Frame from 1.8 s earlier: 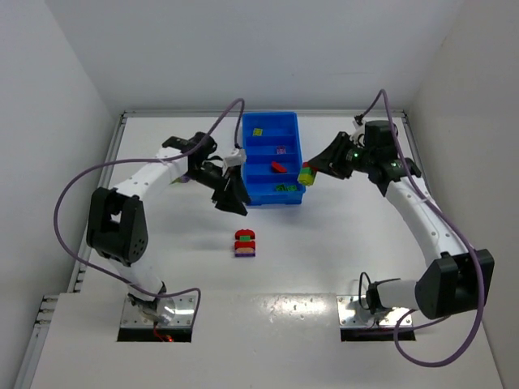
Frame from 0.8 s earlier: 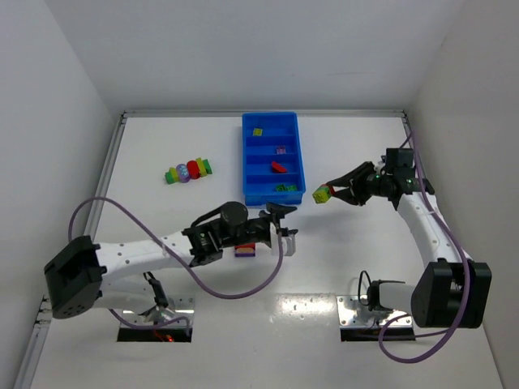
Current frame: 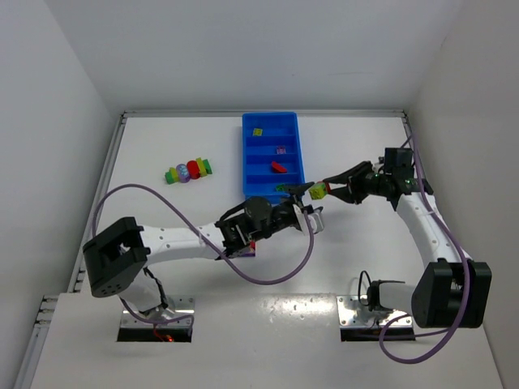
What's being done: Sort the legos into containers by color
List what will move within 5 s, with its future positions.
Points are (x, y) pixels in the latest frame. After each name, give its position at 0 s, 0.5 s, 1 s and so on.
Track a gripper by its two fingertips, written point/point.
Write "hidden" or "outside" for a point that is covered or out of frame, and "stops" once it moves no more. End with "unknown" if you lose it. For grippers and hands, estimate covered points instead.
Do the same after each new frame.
small red brick: (326, 188) (326, 185) (325, 182) (326, 178) (321, 171) (289, 155) (284, 162) (284, 165) (283, 168) stops
green square brick: (321, 190) (322, 187) (322, 185) (307, 186) (286, 182) (248, 162) (238, 157) (245, 162) (255, 169) (262, 173) (261, 173)
lime square brick: (316, 191) (318, 188) (319, 186) (303, 188) (283, 184) (246, 163) (235, 158) (241, 162) (250, 168) (255, 171) (254, 170)
robot's left gripper: (315, 183)/(323, 207) (319, 186)/(325, 205) (318, 181)/(322, 191) (305, 187)/(309, 198) (279, 178)/(285, 188) (238, 158)/(247, 165) (228, 155)/(238, 161) (235, 160)/(244, 166) (252, 168)/(259, 175) stops
robot's right gripper: (325, 182)/(327, 190) (325, 181)/(327, 189) (325, 177)/(328, 186) (331, 175)/(333, 183) (323, 168)/(326, 174) (289, 145)/(294, 148) (283, 159)/(290, 162) (273, 155)/(289, 160) (266, 159)/(272, 167) (264, 161)/(267, 174) (257, 166)/(257, 168)

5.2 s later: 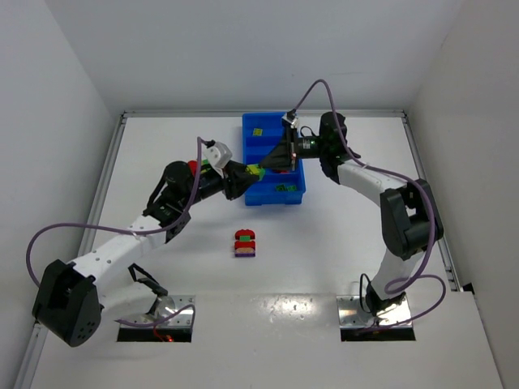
green square brick: (259, 173) (258, 169) (263, 168) (265, 165) (264, 163) (282, 147) (280, 167) (279, 183) stops
lime square brick: (253, 170) (251, 168) (256, 166) (257, 163) (256, 160) (248, 169) (236, 154) hidden hidden hidden (260, 121)
robot's left gripper: (252, 167)/(258, 175) (250, 166)/(257, 173) (257, 164)/(262, 171) (258, 159)/(264, 166) (257, 157)/(263, 165) (250, 166)/(256, 173) (234, 147)/(243, 152) (226, 148)/(235, 151) (231, 143)/(239, 145) (242, 135)/(249, 137) (256, 123)/(263, 125)
robot's right gripper: (259, 164)/(259, 165) (265, 156)/(266, 172) (264, 157)/(265, 172) (260, 157)/(261, 172) (259, 160)/(259, 166) (277, 144)/(277, 150) (271, 168)/(275, 169) (284, 184)/(290, 180) (282, 185)/(288, 181) (277, 175)/(298, 164) (296, 145)/(323, 138)

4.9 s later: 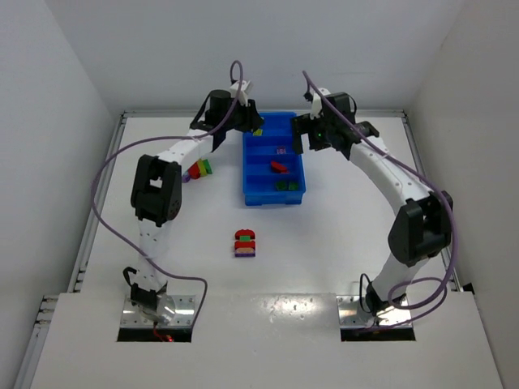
lime square brick: (260, 121) hidden (270, 130) (276, 130) stops
robot's left gripper: (256, 119)/(263, 121) (260, 118)/(266, 119) (261, 120)/(269, 121) (251, 98)/(271, 101) (196, 123)/(220, 130) (180, 166)/(203, 179) (167, 171)/(185, 177) (164, 178)/(180, 182) (163, 181)/(179, 184) (161, 185)/(176, 187) (157, 186)/(173, 186)
robot's right gripper: (293, 146)/(320, 139) (302, 149)/(328, 143) (304, 150)/(326, 143) (311, 174)/(330, 166) (279, 217)/(286, 200) (282, 241)/(269, 222) (262, 226)/(250, 218) (268, 236)/(254, 230) (260, 241)/(245, 236) (256, 242)/(241, 238) (256, 243)/(241, 239)

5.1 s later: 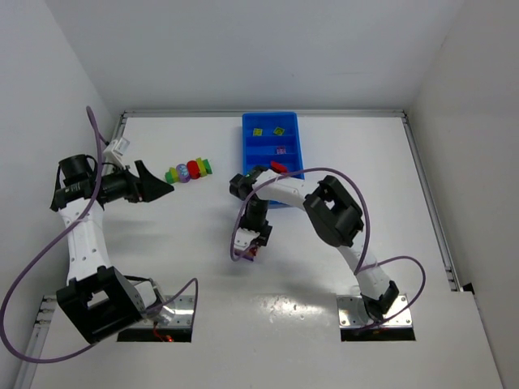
red curved brick: (248, 247) (255, 255) (260, 255) hidden (251, 228) (248, 227) (248, 227) (254, 229) (254, 227) (246, 223) (256, 224)
purple brick with orange pattern: (245, 254) (252, 261) (255, 260) (245, 244) (243, 228) (240, 226) (240, 225) (245, 223) (244, 223) (238, 222) (239, 203)
robot's left gripper: (158, 186)/(173, 187) (158, 187)/(173, 188) (164, 193)/(179, 196) (209, 202)/(217, 212) (228, 218)/(233, 226) (237, 217)/(240, 224) (238, 223)/(239, 224) stops
robot's right gripper: (260, 246)/(246, 242) (263, 249)/(256, 247) (267, 249)/(259, 246) (263, 242)/(258, 235) (261, 230)/(258, 222) (258, 230)/(255, 222) (260, 227)/(258, 219) (267, 230)/(265, 222) (265, 229)/(264, 221) (254, 225)/(253, 216) (256, 225)/(255, 216)

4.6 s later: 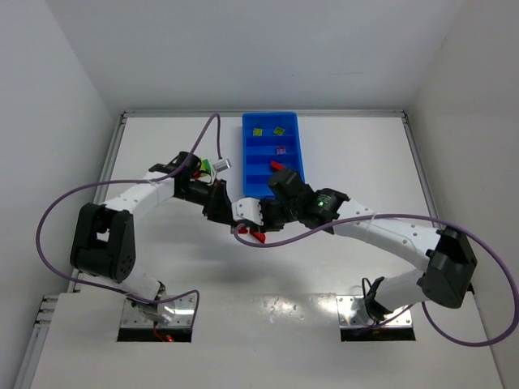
green square brick: hidden hidden hidden (290, 217) (296, 205) (297, 203) (295, 201) (290, 195) (285, 191) hidden hidden
red curved brick: (244, 223) (259, 224) (273, 225) (284, 216) (291, 202) (291, 201) (290, 198) (284, 193) (272, 188) (265, 190) (268, 196)
purple brick with orange pattern: (236, 222) (240, 199) (245, 175) (260, 147) (272, 140) (274, 148) (271, 151) stops
robot's left gripper: (241, 220)/(240, 224) (240, 221)/(240, 224) (243, 195)/(245, 198) (261, 127)/(268, 131) (275, 129)/(282, 133) (272, 140)/(279, 144) (265, 143)/(281, 151) (262, 124)/(271, 130) (267, 192)/(267, 192) (259, 195)/(257, 195) (255, 192)/(252, 193)
robot's right gripper: (253, 226)/(252, 217) (262, 226)/(262, 217) (281, 229)/(281, 221) (293, 218)/(296, 210) (302, 209)/(306, 202) (301, 208)/(306, 202) (300, 208)/(304, 202) (295, 205)/(299, 198) (277, 192)/(280, 184) (276, 194)/(279, 186) (278, 202)/(280, 194)

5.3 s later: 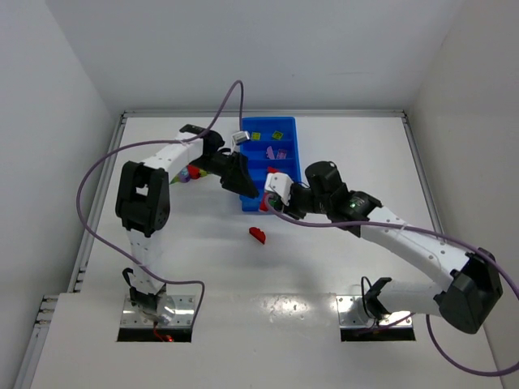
green square brick: (272, 202) (267, 198) (264, 200) (265, 207) (266, 222) (266, 227) (266, 227) (266, 227) hidden hidden hidden
red curved brick: (265, 200) (261, 197) (256, 198) (255, 191) (250, 181) (248, 161) (260, 166) (263, 173) stops
robot's left gripper: (259, 195)/(255, 196) (262, 195)/(257, 196) (262, 196)/(261, 196) (261, 194)/(260, 195) (251, 177)/(254, 180) (252, 153)/(258, 157) (259, 162)/(265, 165) (253, 156)/(270, 164) (202, 120)/(226, 123) (194, 141)/(218, 143) (184, 141)/(208, 143)
robot's right gripper: (275, 207)/(276, 199) (270, 203)/(272, 194) (267, 204)/(269, 196) (280, 199)/(280, 197) (287, 205)/(287, 204) (288, 212)/(304, 192) (297, 203)/(313, 189) (287, 213)/(296, 200) (255, 238)/(258, 227) (252, 239)/(256, 230) (247, 234)/(250, 228)

